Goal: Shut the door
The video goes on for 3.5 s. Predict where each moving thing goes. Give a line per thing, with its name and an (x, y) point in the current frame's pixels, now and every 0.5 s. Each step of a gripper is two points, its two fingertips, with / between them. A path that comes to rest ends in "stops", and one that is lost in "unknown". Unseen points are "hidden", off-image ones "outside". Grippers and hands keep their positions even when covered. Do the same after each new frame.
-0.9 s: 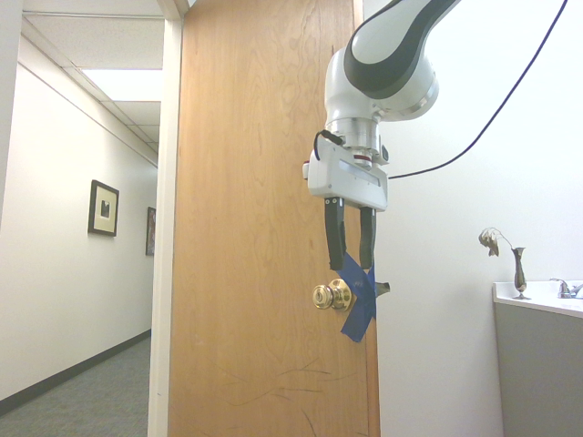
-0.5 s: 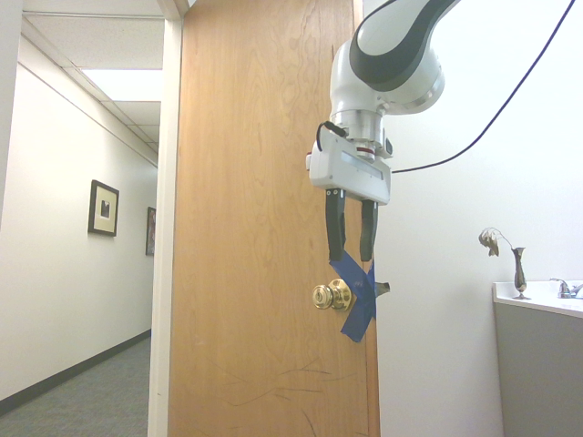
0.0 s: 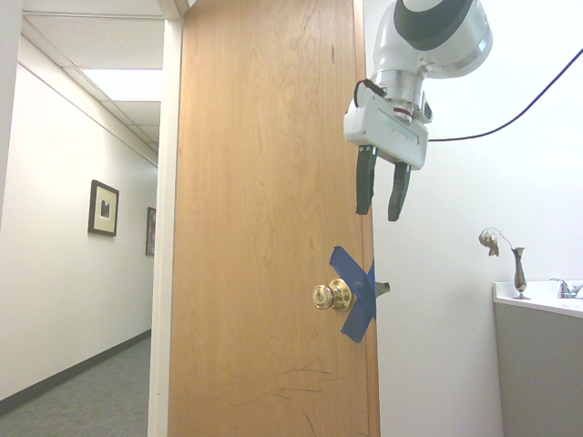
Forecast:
wooden door: (273, 220) (273, 220) (273, 220) (273, 220) (259, 221) (201, 222) (167, 223) (146, 223)
robot gripper: (362, 213)/(393, 219) (384, 209)/(418, 217) (390, 218)/(425, 226) (384, 232)/(421, 240) (326, 256)/(363, 265) (224, 272)/(263, 283) (181, 261)/(223, 272) (155, 254)/(200, 266)

